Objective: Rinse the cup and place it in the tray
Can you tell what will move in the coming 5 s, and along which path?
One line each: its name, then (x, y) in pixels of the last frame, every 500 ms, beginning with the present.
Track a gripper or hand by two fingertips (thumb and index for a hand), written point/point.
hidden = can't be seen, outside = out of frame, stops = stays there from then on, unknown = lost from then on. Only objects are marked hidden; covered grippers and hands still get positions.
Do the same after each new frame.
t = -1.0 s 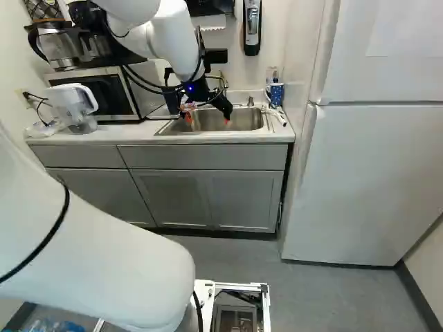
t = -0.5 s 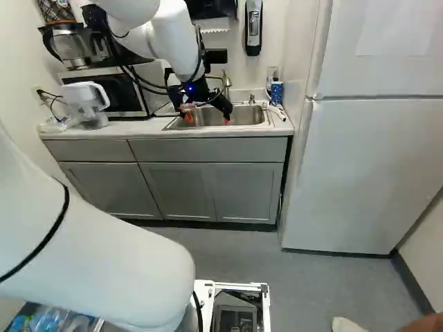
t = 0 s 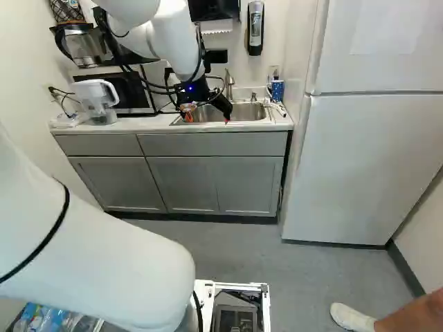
black gripper with red tips: (190, 122)/(226, 124) (190, 122)/(226, 124) (190, 122)/(226, 124) (191, 124)/(227, 126) (192, 129)/(227, 130) (193, 134)/(227, 135) (194, 140)/(228, 140) (192, 146)/(226, 147) (189, 151)/(223, 151) (187, 153)/(221, 154) (185, 156)/(220, 158)
human hand: outside outside outside outside outside outside (442, 232)/(439, 254) (441, 228)/(436, 250) (437, 215)/(426, 235) (431, 181)/(422, 201) (424, 146)/(418, 167)

